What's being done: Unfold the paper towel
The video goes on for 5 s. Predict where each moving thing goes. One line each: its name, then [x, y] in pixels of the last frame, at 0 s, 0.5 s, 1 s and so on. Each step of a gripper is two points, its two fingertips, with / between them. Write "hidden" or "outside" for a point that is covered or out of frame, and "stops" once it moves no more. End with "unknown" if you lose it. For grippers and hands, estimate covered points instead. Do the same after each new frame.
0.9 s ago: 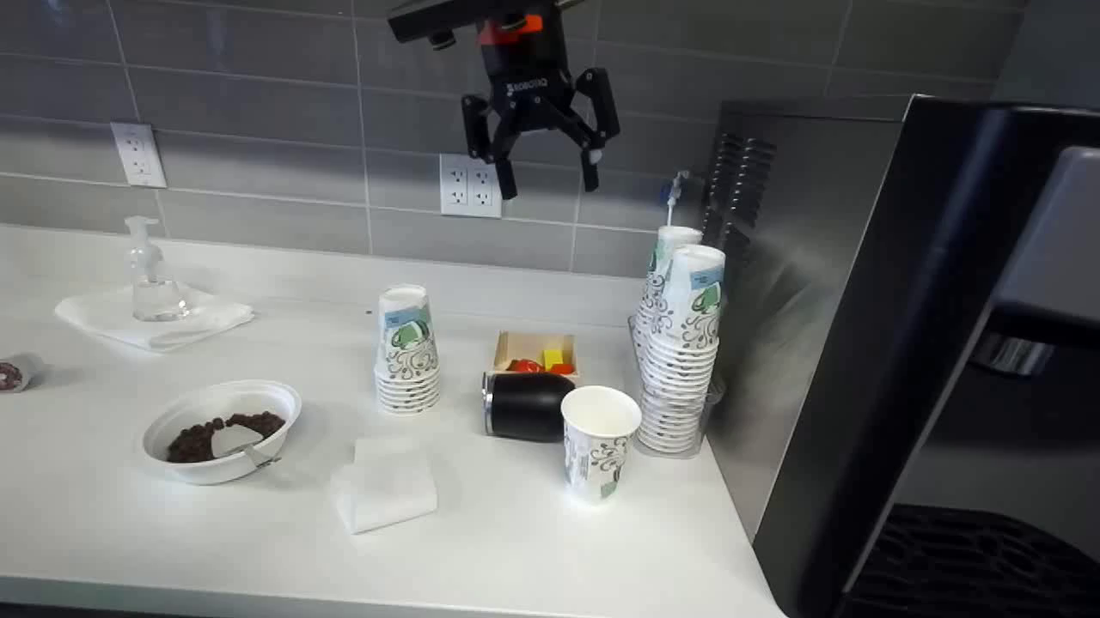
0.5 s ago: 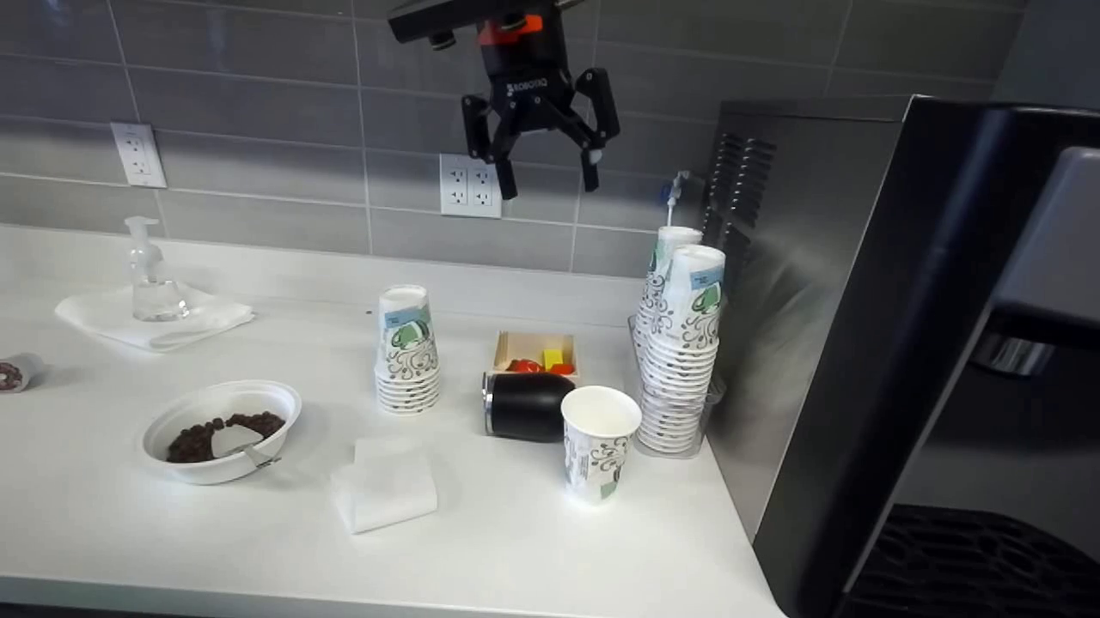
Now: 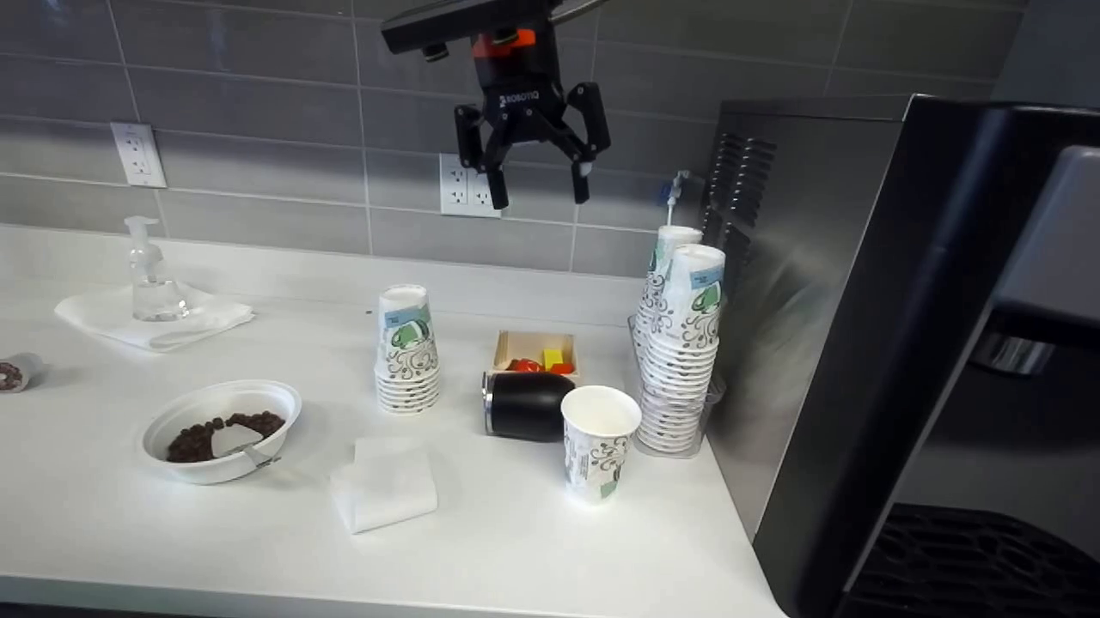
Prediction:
white paper towel: [385, 484] [385, 484] [385, 484] [385, 484] [385, 484] [385, 484] [385, 484] [385, 479] [387, 474] [394, 455] [397, 429]
gripper: [583, 204]/[508, 210] [519, 243]/[451, 247] [461, 293]/[403, 288] [428, 356]/[374, 343] [414, 406]/[364, 389] [405, 433]/[357, 414] [399, 451]/[354, 431] [387, 455]/[368, 446] [382, 448]/[381, 448] [390, 420]/[390, 419] [393, 386]/[392, 386]

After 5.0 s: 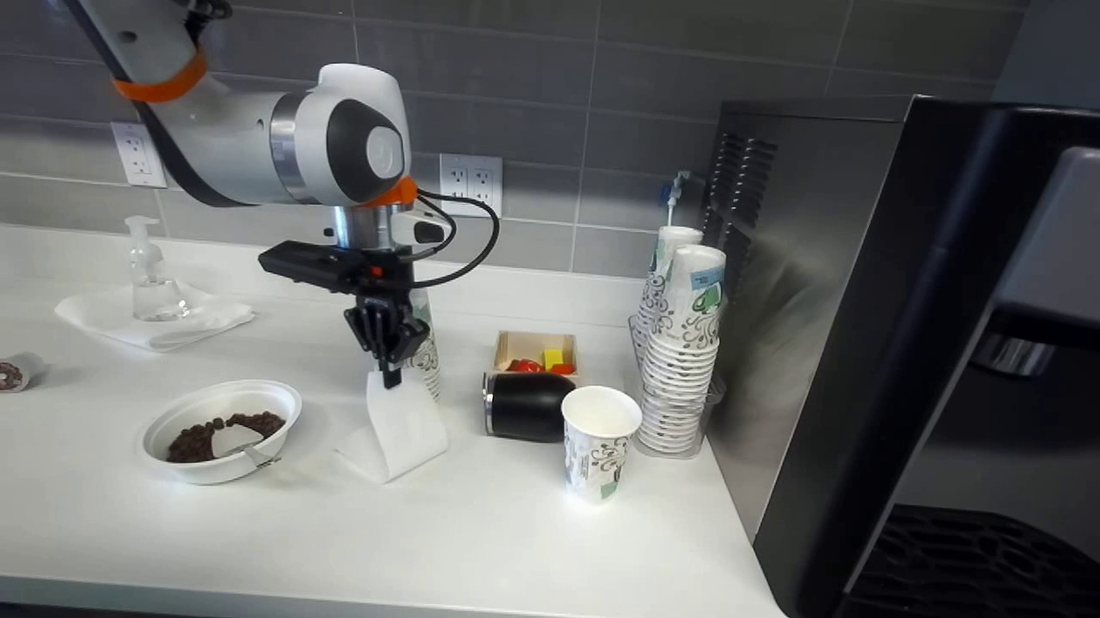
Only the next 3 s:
white paper towel: [397, 429] [384, 414] [376, 416] [377, 431] [372, 445] [379, 468] [392, 488]
gripper: [393, 386]/[392, 386] [373, 372]/[372, 372] [373, 375]/[372, 375] [389, 388]/[388, 387] [408, 413]/[397, 408] [426, 444]/[388, 432] [434, 427]/[390, 415]

